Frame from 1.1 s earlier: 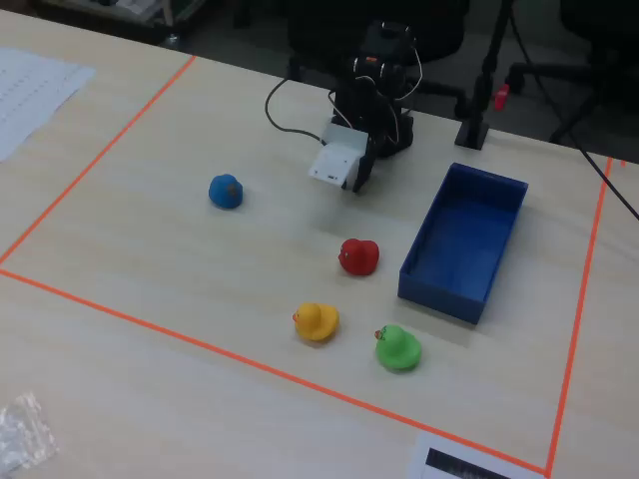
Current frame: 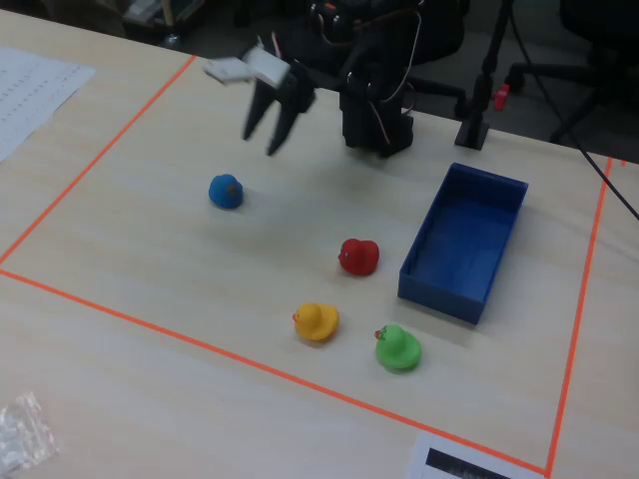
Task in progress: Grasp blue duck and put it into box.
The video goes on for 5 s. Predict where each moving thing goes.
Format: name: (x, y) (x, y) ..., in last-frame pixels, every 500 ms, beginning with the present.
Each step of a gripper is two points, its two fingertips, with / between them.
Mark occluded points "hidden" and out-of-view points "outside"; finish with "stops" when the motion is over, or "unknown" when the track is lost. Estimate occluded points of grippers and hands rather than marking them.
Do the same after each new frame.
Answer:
blue rubber duck: (226, 192) (226, 192) (226, 192) (226, 192) (225, 193) (222, 186) (225, 177) (425, 181) (488, 224) (481, 242) (481, 242)
gripper: (244, 145)/(261, 158) (173, 131)/(183, 150) (190, 162)/(201, 185) (197, 172)/(207, 195) (216, 181)/(228, 204) (216, 184)/(218, 188) (221, 176)/(223, 178) (448, 182)/(454, 183) (467, 224)/(502, 232) (337, 189)/(339, 190) (347, 192)/(347, 192)

